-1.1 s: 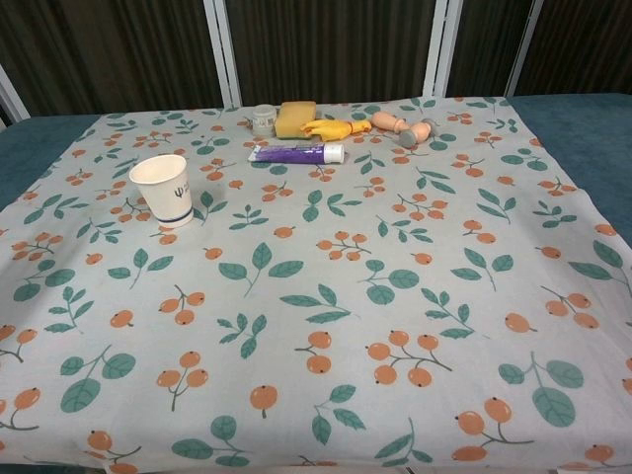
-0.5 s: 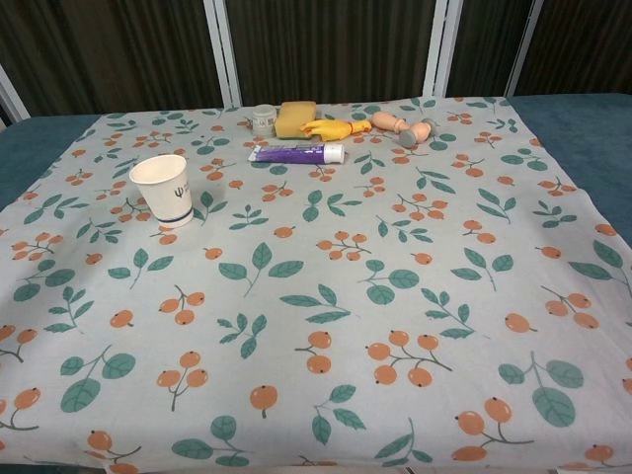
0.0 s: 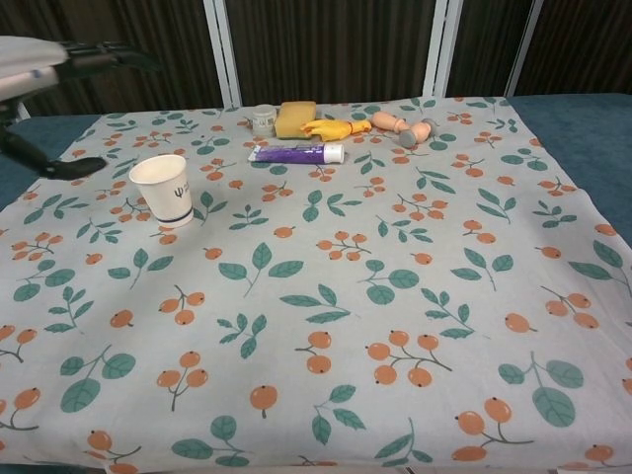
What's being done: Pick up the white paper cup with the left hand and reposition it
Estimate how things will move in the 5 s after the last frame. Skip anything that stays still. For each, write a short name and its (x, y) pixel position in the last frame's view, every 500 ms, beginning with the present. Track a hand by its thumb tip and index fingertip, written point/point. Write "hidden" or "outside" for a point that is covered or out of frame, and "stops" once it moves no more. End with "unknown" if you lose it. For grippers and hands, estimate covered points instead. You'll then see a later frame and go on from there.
white paper cup: (165, 191) (165, 191) (165, 191) (164, 191) (162, 191) (174, 191) (202, 195) (210, 205) (207, 215) (212, 210) (213, 207)
left robot hand: (105, 162)/(159, 67) (197, 193)/(249, 124) (179, 207)/(233, 157) (156, 207)/(209, 167) (152, 206)/(186, 182) (169, 204)/(196, 180) (198, 203)/(214, 176) (206, 216)/(219, 176) (197, 231)/(222, 170) (199, 218)/(243, 157) (207, 222)/(264, 169)

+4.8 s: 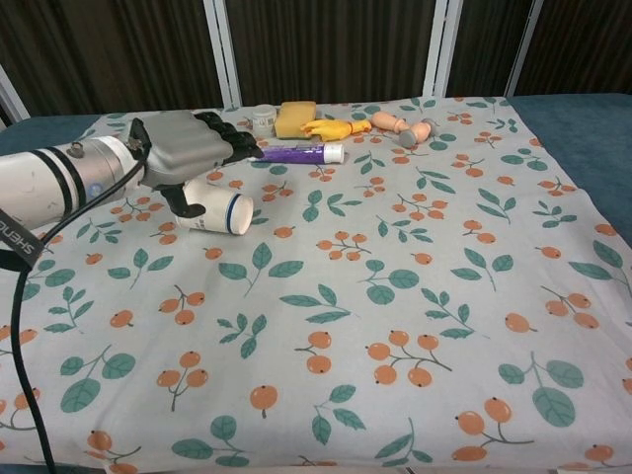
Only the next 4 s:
white paper cup: (213, 207) (213, 207) (213, 207) (216, 204) (244, 178) (223, 195) (215, 217) stops
left robot hand: (203, 209)/(262, 156) (212, 240)/(269, 190) (216, 236)/(264, 197) (223, 227)/(256, 201) (258, 189)/(281, 154) (233, 194)/(247, 159) (229, 211)/(239, 152) (172, 163)/(189, 89) outside

